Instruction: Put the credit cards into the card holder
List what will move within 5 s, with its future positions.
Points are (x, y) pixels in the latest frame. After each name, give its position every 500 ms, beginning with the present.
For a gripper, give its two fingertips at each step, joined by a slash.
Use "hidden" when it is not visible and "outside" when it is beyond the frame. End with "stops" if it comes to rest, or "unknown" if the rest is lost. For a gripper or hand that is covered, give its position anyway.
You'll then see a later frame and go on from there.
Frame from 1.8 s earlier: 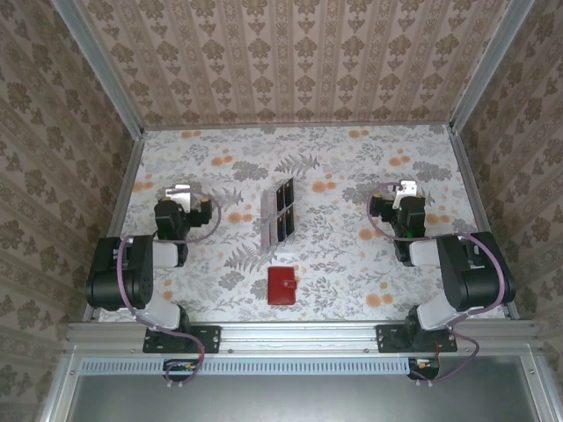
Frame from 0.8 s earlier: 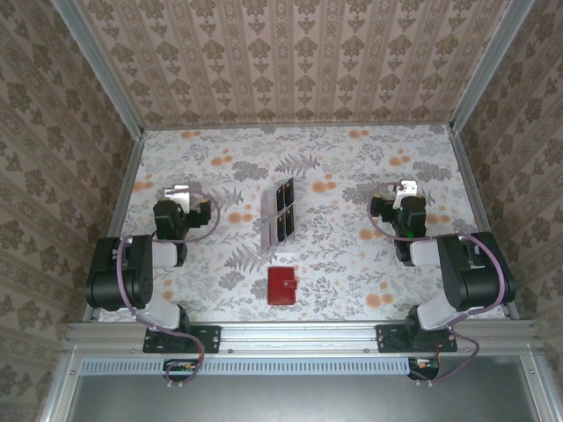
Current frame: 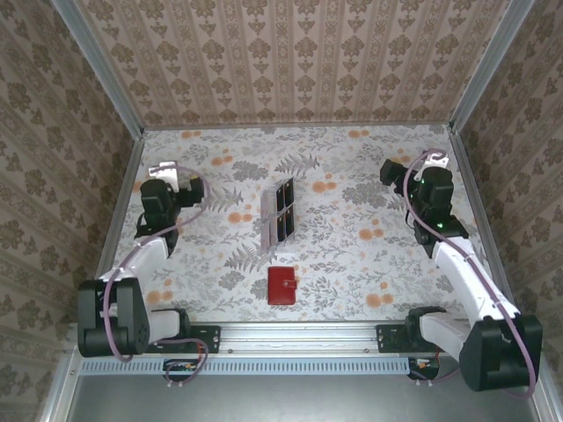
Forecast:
clear acrylic stand with cards: (279, 216) (279, 216) (280, 213) (282, 209) (292, 205) (310, 202) (325, 200) (330, 200) stops
robot's left gripper: (162, 179)/(194, 177) (199, 191)/(228, 186) (218, 211)/(246, 205) (240, 204)/(265, 197) (260, 196)/(283, 188) (282, 192)/(305, 186) (300, 189)/(323, 183) (304, 188)/(327, 183) (295, 185)/(317, 179) (258, 192)/(282, 185) (227, 229)/(254, 222)
robot's right gripper: (390, 162)/(421, 172) (304, 230)/(333, 227) (282, 241)/(312, 236) (290, 232)/(321, 229) (301, 228)/(332, 228) (323, 224)/(354, 228) (340, 217)/(371, 225) (340, 222)/(371, 229) (339, 220)/(369, 226) (315, 254)/(335, 253) (281, 278)/(297, 274)

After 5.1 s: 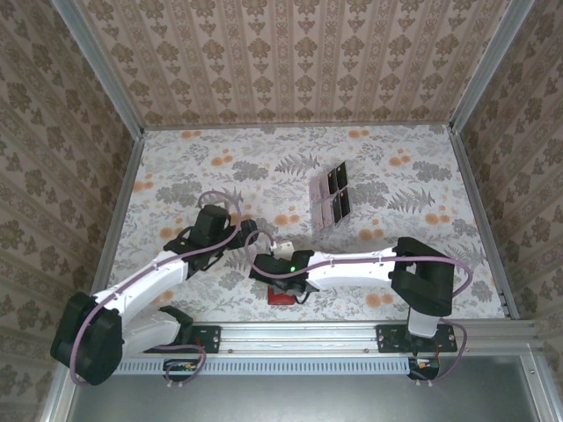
red card holder wallet: (281, 286) (283, 286) (284, 286) (285, 282) (284, 268) (281, 263) (278, 258) (278, 254) stops
robot's left gripper: (224, 235)/(252, 228) (220, 239)/(247, 231) (219, 240)/(247, 232) (221, 240)/(248, 232) (236, 240)/(259, 231) (249, 242)/(268, 234) (261, 243)/(274, 237) (271, 237)/(271, 237) stops
robot's right gripper: (279, 279)/(295, 275) (283, 281)/(296, 278) (285, 282)/(296, 279) (291, 279)/(291, 279) (289, 259)/(289, 259) (285, 251)/(286, 251) (283, 249)/(284, 249) (298, 252)/(299, 252) (294, 251)/(304, 252) (296, 248)/(303, 249) (295, 251)/(296, 251)

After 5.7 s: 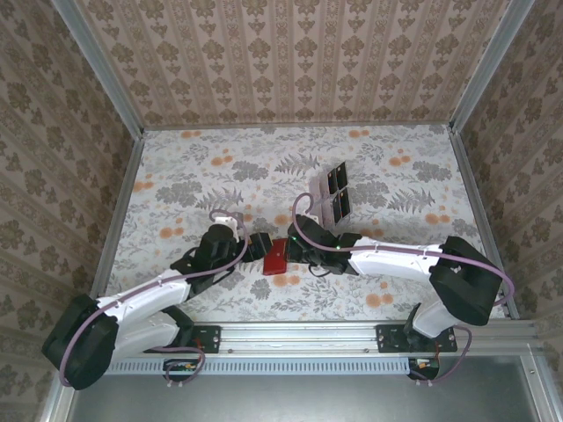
red card holder wallet: (276, 256) (276, 256) (276, 257) (279, 258) (282, 260) (295, 262) (315, 263) (319, 265) (319, 266) (317, 265) (312, 265)
robot's left gripper: (250, 241)/(269, 238) (255, 240)/(274, 237) (259, 240)/(278, 237) (263, 240)/(282, 238) (262, 239)/(281, 236) (256, 242)/(277, 239) (253, 248)/(274, 244) stops
robot's right gripper: (288, 248)/(289, 248) (286, 246)/(286, 246) (285, 245)/(286, 245) (288, 245)/(288, 245) (288, 242)/(288, 242) (316, 252)/(317, 253) (337, 258)/(348, 262) (322, 253)/(335, 256) (320, 254)/(337, 258) (318, 254)/(335, 259) (313, 252)/(328, 257)

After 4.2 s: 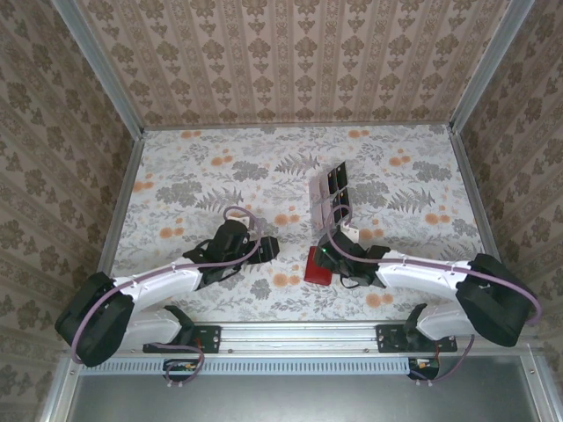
red card holder wallet: (319, 266) (315, 265) (310, 265) (304, 265) (301, 268) (297, 270) (294, 272) (291, 274) hidden hidden hidden
robot's left gripper: (254, 247)/(275, 244) (254, 247)/(275, 244) (255, 247)/(276, 245) (253, 248)/(274, 247) (243, 254)/(264, 252) (228, 256)/(250, 251) (234, 257)/(256, 251) (236, 258)/(258, 253) (230, 254)/(252, 247) (226, 251)/(247, 242) (214, 248)/(234, 236)
robot's right gripper: (320, 254)/(337, 258) (315, 254)/(332, 259) (309, 249)/(324, 254) (295, 243)/(310, 248) (274, 253)/(289, 256) (259, 267)/(278, 270) (262, 264)/(281, 267) (272, 268)/(283, 269) (294, 260)/(295, 260) (268, 261)/(285, 259) (248, 268)/(272, 265)

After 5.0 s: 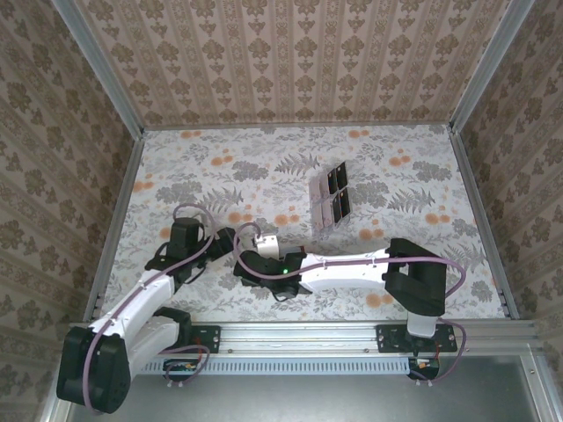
robot's left gripper: (214, 248)/(234, 236) (214, 246)/(233, 234) (216, 246)/(236, 235) (234, 234)/(257, 229) (237, 244)/(264, 243) (228, 255)/(255, 255) (229, 254)/(256, 255) (229, 254)/(256, 255) (229, 254)/(256, 255) (228, 253)/(255, 253) (226, 248)/(252, 248)
robot's right gripper: (248, 268)/(272, 265) (242, 274)/(265, 271) (243, 268)/(265, 265) (271, 252)/(291, 252) (282, 250)/(291, 251) (290, 253)/(299, 255) (287, 253)/(298, 255) (283, 250)/(294, 250) (279, 255)/(291, 255) (270, 256)/(282, 257) (266, 253)/(281, 257)

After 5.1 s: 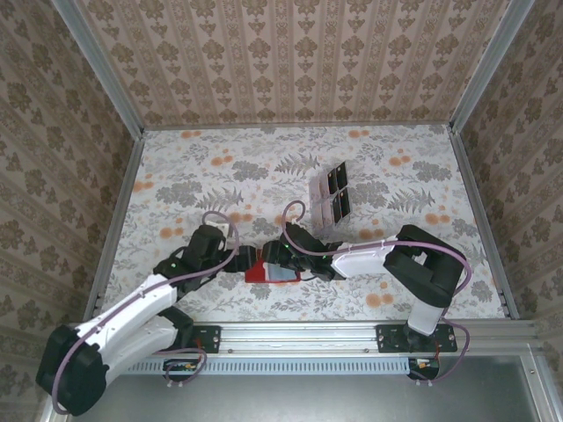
robot's left gripper: (226, 252)/(252, 252) (236, 262)/(260, 265) (242, 261)/(267, 266) (243, 262)/(268, 268) (239, 264)/(264, 269) (238, 263)/(264, 268) (241, 260)/(268, 265) (244, 263)/(270, 269) (242, 264)/(266, 268) stops

